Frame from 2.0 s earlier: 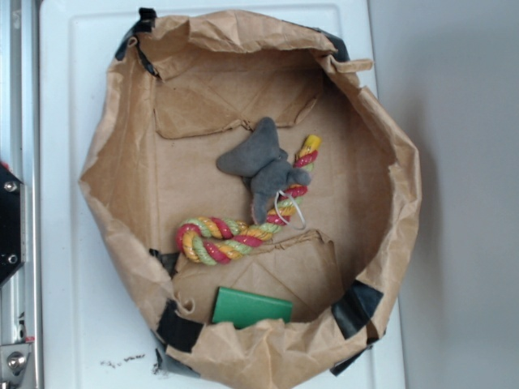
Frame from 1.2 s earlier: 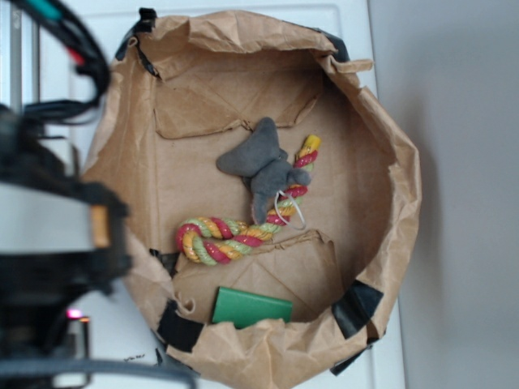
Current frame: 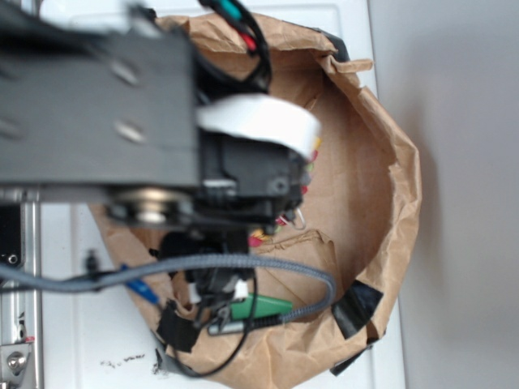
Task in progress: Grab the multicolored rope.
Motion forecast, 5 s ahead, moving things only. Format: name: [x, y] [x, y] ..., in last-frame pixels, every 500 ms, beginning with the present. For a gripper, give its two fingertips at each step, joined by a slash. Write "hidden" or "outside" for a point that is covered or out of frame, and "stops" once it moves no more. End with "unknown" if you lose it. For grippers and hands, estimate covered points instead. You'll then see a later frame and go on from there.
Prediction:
multicolored twisted rope: [247, 220] [247, 220] [247, 220] [247, 220] [248, 222] [257, 227] [266, 231] [259, 230] stops
robot's right gripper: [216, 173]/[226, 274] [256, 170]/[265, 254] [217, 165]/[213, 242] [190, 196]/[184, 272] [181, 213]/[179, 285] [199, 238]/[201, 294] [208, 259]/[209, 284] [217, 252]/[219, 288] [227, 217]/[223, 288] [231, 204]/[233, 280] [243, 223]/[238, 301]

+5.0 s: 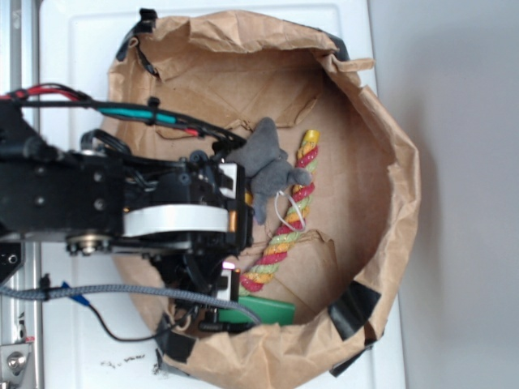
gray plush elephant: [262, 166] [262, 166] [262, 166] [264, 165] [268, 162] [271, 161] [271, 161] [271, 161] [271, 161] [278, 161] [280, 161]
robot's right gripper: [243, 223]/[238, 301] [248, 236]/[254, 317] [245, 223]/[279, 294] [255, 220]/[294, 285] [260, 222]/[299, 282] [235, 232]/[273, 296] [235, 234]/[275, 301] [243, 236]/[282, 297] [253, 233]/[289, 292] [264, 234]/[297, 293] [264, 239]/[298, 298]

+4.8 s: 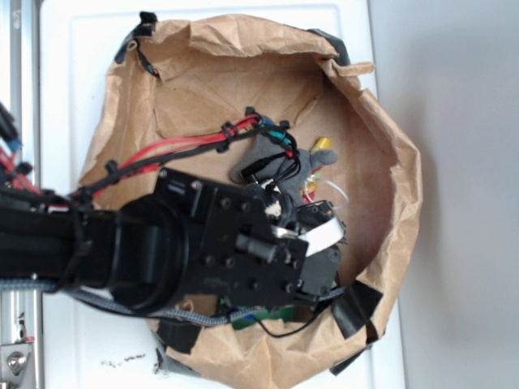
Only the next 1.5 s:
robot's right gripper: [264, 237]/[298, 296] [265, 247]/[294, 295] [263, 255]/[280, 284] [261, 253]/[277, 281]

